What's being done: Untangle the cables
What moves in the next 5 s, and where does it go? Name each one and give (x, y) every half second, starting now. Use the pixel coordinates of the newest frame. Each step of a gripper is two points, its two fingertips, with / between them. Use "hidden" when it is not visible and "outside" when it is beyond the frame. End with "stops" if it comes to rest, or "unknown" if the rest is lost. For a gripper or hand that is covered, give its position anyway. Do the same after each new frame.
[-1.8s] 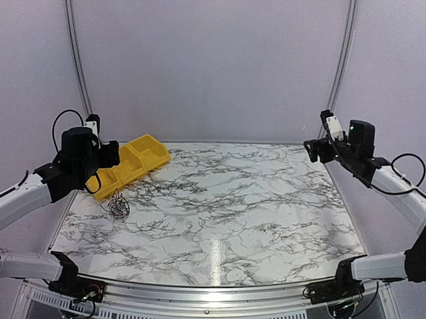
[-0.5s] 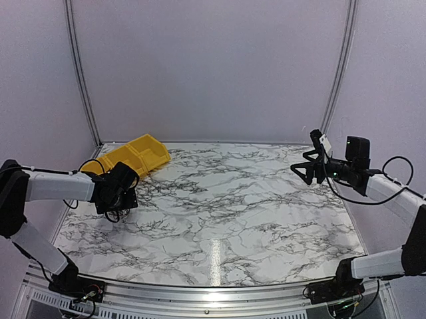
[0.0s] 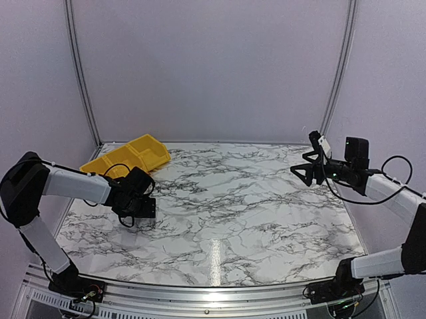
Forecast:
tangled cable bundle: hidden hidden hidden (185, 221) (190, 226) (196, 231) (196, 231) (196, 231) (196, 231) (200, 231) (205, 231)
thin red cable: hidden hidden hidden (187, 218) (192, 222) (198, 227) (198, 227) (198, 227) (198, 227) (201, 226) (206, 211)
long dark cable: hidden hidden hidden (184, 222) (191, 227) (198, 232) (198, 232) (198, 232) (198, 232) (202, 232) (207, 232)
robot's left gripper: (132, 211)/(153, 211) (192, 224)/(209, 233) (161, 168)/(187, 178) (141, 186)/(164, 191) (183, 216)/(197, 219) (175, 188)/(194, 196) (143, 179)/(165, 181) (148, 195)/(169, 196) (163, 207)/(183, 209) (181, 218)/(199, 220) (194, 218)/(211, 218)
robot's right gripper: (291, 168)/(303, 156) (289, 172)/(300, 159) (283, 178)/(293, 164) (282, 179)/(292, 165) (278, 185)/(287, 170) (257, 182)/(263, 170) (215, 198)/(219, 191) (204, 215)/(208, 212) (204, 214)/(204, 214) (206, 213)/(206, 213) (210, 198)/(210, 198)

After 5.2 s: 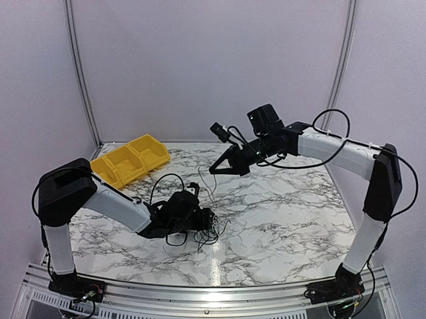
thin red cable: (209, 198) (214, 135) (240, 177) (241, 188) (242, 189) (239, 188) (236, 187) (206, 193) (207, 183) (226, 166) (230, 171)
robot's left gripper: (198, 217)/(214, 217) (202, 217)/(217, 217) (191, 197)/(208, 200) (218, 197)/(232, 201) (226, 193)/(235, 194) (232, 191)/(234, 191) (215, 185)/(215, 185) (188, 187)/(188, 187) (186, 174)/(186, 174) (205, 160)/(205, 160) (208, 162)/(208, 162)
robot's right gripper: (211, 171)/(211, 171) (223, 120)/(223, 120) (245, 164)/(245, 164) (250, 181)/(250, 181) (250, 183)/(250, 182) (251, 182)/(251, 181) (254, 179)/(254, 178) (257, 177)/(259, 171) (242, 196)/(245, 183) (240, 191)/(245, 178) (240, 188)/(243, 176)

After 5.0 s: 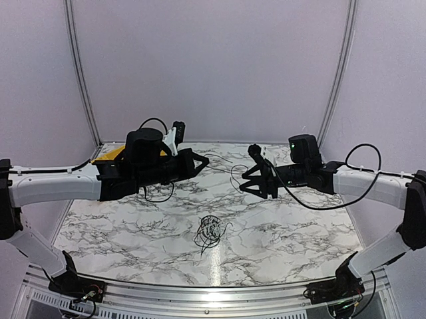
thin red cable: (230, 171) (230, 170) (225, 168) (227, 168) (218, 161) (177, 157) (132, 161) (123, 161) (110, 164) (105, 163) (102, 166)
robot's left gripper: (208, 162)/(208, 162) (208, 162)/(208, 162) (202, 159)/(202, 159) (203, 157)/(203, 157) (203, 157)/(203, 157) (148, 139)/(148, 139) (117, 128)/(117, 128) (93, 126)/(93, 126) (93, 133)/(93, 133) (91, 131)/(91, 131) (81, 140)/(81, 140)
robot's right gripper: (240, 188)/(243, 177) (241, 183)/(241, 182) (240, 189)/(242, 180) (238, 193)/(240, 182) (238, 179)/(238, 179) (248, 171)/(249, 168) (249, 184)/(252, 172) (249, 187)/(252, 175) (249, 190)/(251, 178) (248, 194)/(251, 183) (248, 196)/(251, 184)

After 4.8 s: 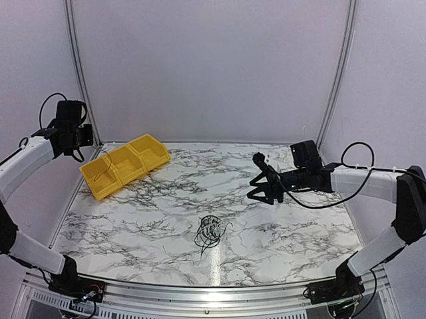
tangled cable bundle: (210, 231) (210, 231) (210, 231) (210, 231) (210, 231) (210, 231) (210, 231) (210, 231) (210, 231) (210, 229) (212, 221)
thin red cable: (103, 163) (101, 170) (102, 178) (102, 182) (100, 181) (101, 180) (101, 180) (101, 180) (101, 180) (101, 180) hidden
long dark cable: (212, 232) (212, 232) (212, 232) (212, 232) (212, 232) (212, 232) (212, 232) (212, 232) (212, 232) (212, 228) (214, 213)
robot's left gripper: (82, 135)/(82, 135) (79, 151)/(79, 151) (88, 164)/(88, 164) (96, 172)/(98, 172) (79, 160)/(95, 157) (92, 139)/(116, 136) (109, 142)/(133, 143) (111, 141)/(134, 142) (109, 141)/(133, 142) (122, 139)/(136, 138) (195, 183)/(207, 200)
robot's right gripper: (248, 195)/(251, 184) (248, 196)/(251, 184) (248, 198)/(250, 187) (248, 199)/(251, 188) (248, 200)/(251, 188) (247, 203)/(249, 192) (236, 221)/(236, 209) (228, 228)/(229, 219) (229, 223)/(229, 221) (229, 206)/(229, 206) (223, 172)/(223, 172)

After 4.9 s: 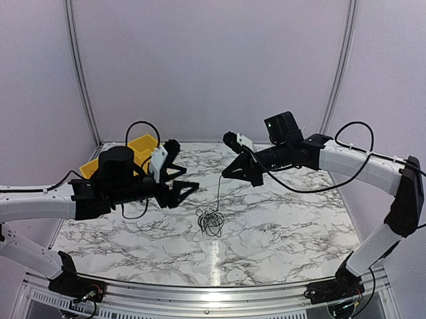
tangled cable bundle: (210, 221) (227, 217) (234, 200) (229, 212) (225, 225) (223, 226) (219, 225) (218, 225) (218, 225) (217, 224) (215, 223)
long dark cable: (212, 214) (226, 208) (232, 185) (229, 198) (226, 212) (224, 214) (221, 213) (220, 214) (219, 213) (213, 214) (208, 213)
robot's left gripper: (186, 171)/(198, 186) (211, 200)/(220, 212) (227, 202)/(231, 206) (216, 214)/(218, 216) (186, 198)/(198, 209) (220, 185)/(233, 197) (198, 204)/(211, 215) (221, 187)/(232, 195) (226, 187)/(226, 187) (201, 191)/(201, 191) (191, 191)/(191, 191)
robot's right gripper: (223, 175)/(223, 175) (225, 159)/(225, 159) (228, 133)/(228, 133) (239, 111)/(239, 110) (230, 154)/(231, 153) (226, 154)/(226, 153) (230, 157)/(230, 157) (228, 158)/(228, 158) (228, 157)/(229, 153) (218, 193)/(223, 181) (203, 210)/(207, 201)

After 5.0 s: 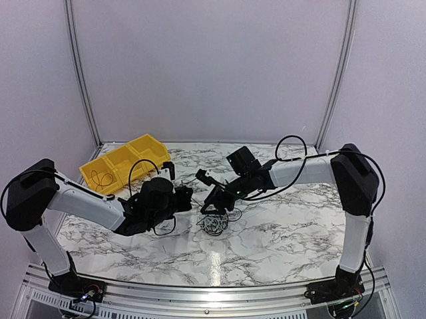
tangled cable bundle: (215, 223) (216, 222) (213, 219) (212, 217) (220, 207) (243, 206) (250, 213) (250, 214) (249, 215) (249, 215) (254, 213)
long dark cable: (208, 213) (198, 203) (186, 183) (172, 155) (157, 123) (169, 182) (186, 226) (198, 234) (200, 234) (201, 234) (206, 233)
robot's left gripper: (192, 191)/(192, 191) (177, 170)/(177, 170) (155, 123)/(155, 123) (133, 70)/(133, 70) (97, 23)/(97, 23) (121, 82)/(121, 82) (147, 183)/(159, 186) (184, 205)/(198, 215) (204, 227)/(215, 237) (212, 232)/(222, 240) (222, 238)/(227, 242)
robot's right gripper: (202, 212)/(206, 204) (202, 218)/(203, 215) (201, 218)/(203, 216) (202, 219)/(205, 215) (215, 214)/(216, 213) (244, 210)/(244, 209) (254, 210)/(258, 201) (247, 218)/(248, 206) (239, 231)/(241, 220) (240, 227)/(242, 221) (242, 224)/(244, 219)

